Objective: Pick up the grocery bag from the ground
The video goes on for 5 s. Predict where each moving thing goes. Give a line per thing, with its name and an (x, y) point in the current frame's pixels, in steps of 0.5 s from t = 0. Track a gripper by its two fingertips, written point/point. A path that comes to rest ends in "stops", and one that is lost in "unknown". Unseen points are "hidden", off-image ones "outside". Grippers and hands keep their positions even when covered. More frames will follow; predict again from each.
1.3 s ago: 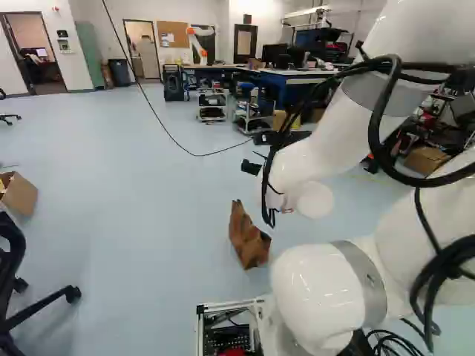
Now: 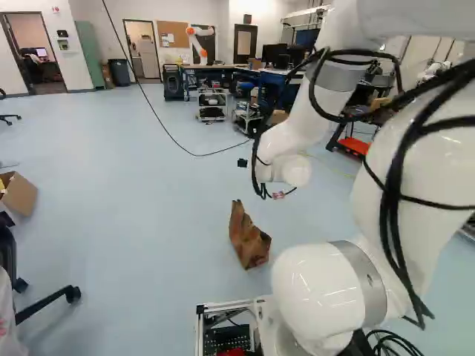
robot's right gripper: (239, 160)/(268, 160) (236, 178)/(263, 177) (235, 195)/(260, 194) (234, 208)/(258, 206) (234, 217)/(257, 215) (232, 221)/(254, 219) (231, 219)/(251, 218) (231, 220)/(249, 218) (238, 221)/(242, 221) (240, 221)/(241, 221) (241, 215)/(242, 215)

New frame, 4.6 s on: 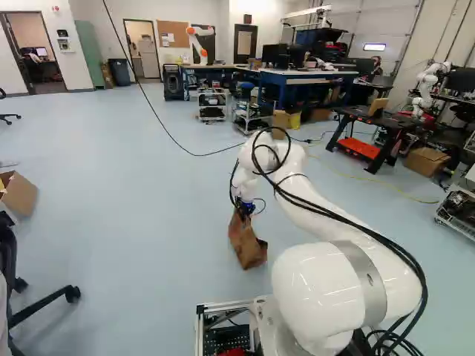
brown paper grocery bag: (246, 239) (246, 229) (246, 218) (247, 204) (250, 184) (255, 161) (259, 151) (258, 151) (258, 156) (258, 166) (258, 175)
robot's right gripper: (240, 221)/(241, 221) (241, 212)/(242, 212) (242, 198)/(243, 198) (245, 182)/(246, 182) (248, 161)/(249, 161) (254, 137)/(255, 137) (255, 134)/(256, 134) (255, 136)/(256, 136) (255, 139)/(257, 139) (256, 146)/(257, 146) (256, 153)/(258, 153)

